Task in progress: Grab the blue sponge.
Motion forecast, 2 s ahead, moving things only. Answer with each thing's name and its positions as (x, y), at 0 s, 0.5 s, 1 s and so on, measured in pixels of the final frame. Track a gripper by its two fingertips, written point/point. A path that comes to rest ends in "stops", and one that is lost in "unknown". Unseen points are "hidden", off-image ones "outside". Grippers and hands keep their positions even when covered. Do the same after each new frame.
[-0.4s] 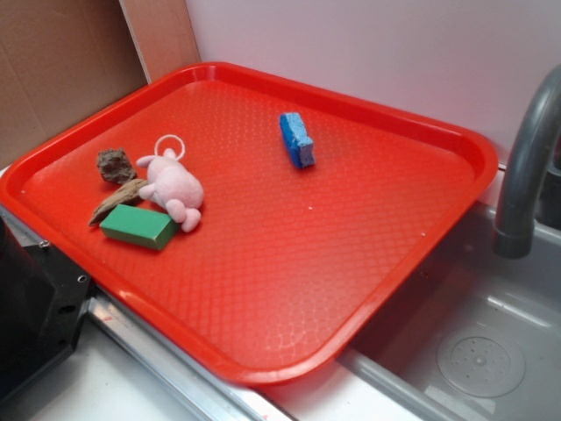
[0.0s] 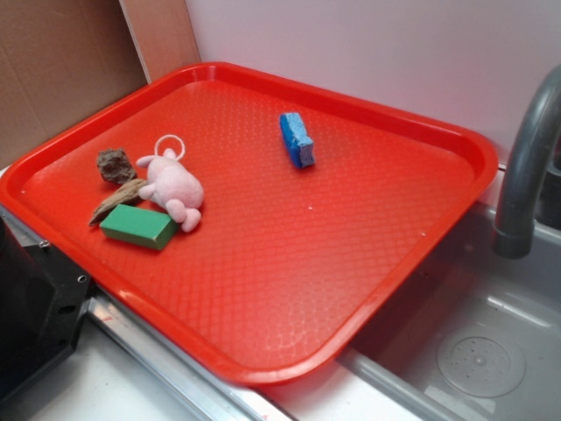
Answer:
blue sponge: (296, 139) (296, 139) (296, 139) (280, 134) (238, 117)
robot's right gripper: outside (193, 68)/(263, 76) (254, 108)/(318, 101) (263, 153)/(309, 152) (227, 92)/(255, 95)

